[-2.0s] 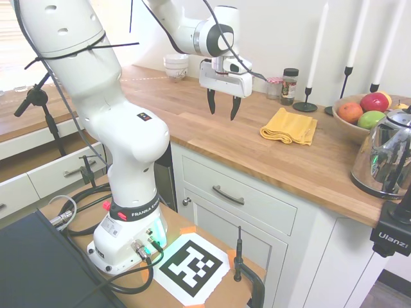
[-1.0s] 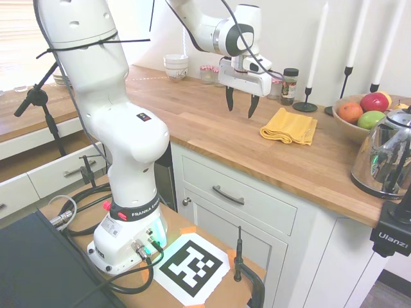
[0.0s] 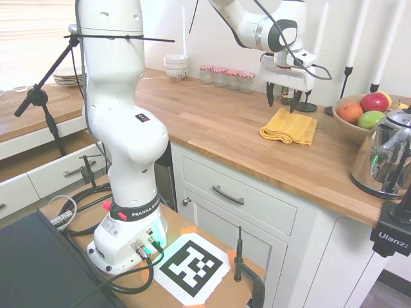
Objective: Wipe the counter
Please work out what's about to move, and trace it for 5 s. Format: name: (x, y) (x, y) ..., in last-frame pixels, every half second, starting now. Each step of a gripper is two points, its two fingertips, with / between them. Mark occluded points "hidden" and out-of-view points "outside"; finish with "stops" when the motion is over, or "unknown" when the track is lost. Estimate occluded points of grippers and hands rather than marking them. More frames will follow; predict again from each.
gripper: (291, 110)/(273, 104) (300, 116)/(281, 111) (301, 121)/(283, 116) (302, 123)/(284, 118) (299, 122)/(288, 119) (297, 122)/(292, 120) (296, 120)/(296, 120) (295, 120)/(295, 120) (288, 118)/(288, 118) (278, 113)/(278, 113) (277, 112)/(277, 112)

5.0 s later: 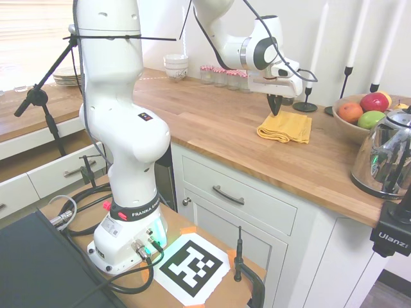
gripper: (277, 112)/(277, 112) (278, 111)/(277, 111) (284, 113)/(276, 111) (295, 115)/(278, 110) (299, 122)/(281, 115) (296, 129)/(278, 122) (293, 134)/(276, 127) (293, 135)/(276, 127) (291, 134)/(278, 128) (286, 131)/(279, 128) (283, 129)/(282, 129)

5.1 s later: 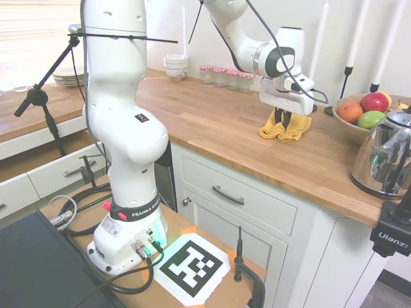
yellow folded towel: (286, 124) (272, 119) (244, 112) (226, 109) (217, 107) (211, 107) (206, 106) (209, 107) (223, 109) (238, 112) (263, 119)
gripper: (282, 129)/(281, 129) (268, 123)/(267, 123) (241, 115)/(240, 115) (223, 111)/(222, 111) (213, 109)/(212, 109) (204, 108)/(203, 108) (201, 108)/(200, 108) (200, 108)/(199, 108) (211, 109)/(210, 109) (236, 115)/(235, 115) (261, 124)/(260, 123)

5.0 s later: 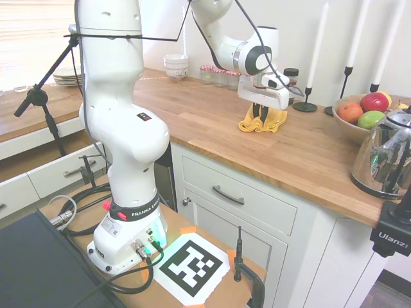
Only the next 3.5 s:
yellow folded towel: (263, 119) (282, 127) (289, 130) (292, 132) (293, 133) (291, 134) (288, 136) (288, 137)
gripper: (261, 124)/(260, 123) (279, 132)/(277, 132) (285, 136)/(284, 135) (288, 138)/(287, 138) (289, 139)/(288, 139) (290, 142)/(284, 139) (290, 146)/(277, 137) (295, 143)/(277, 130)

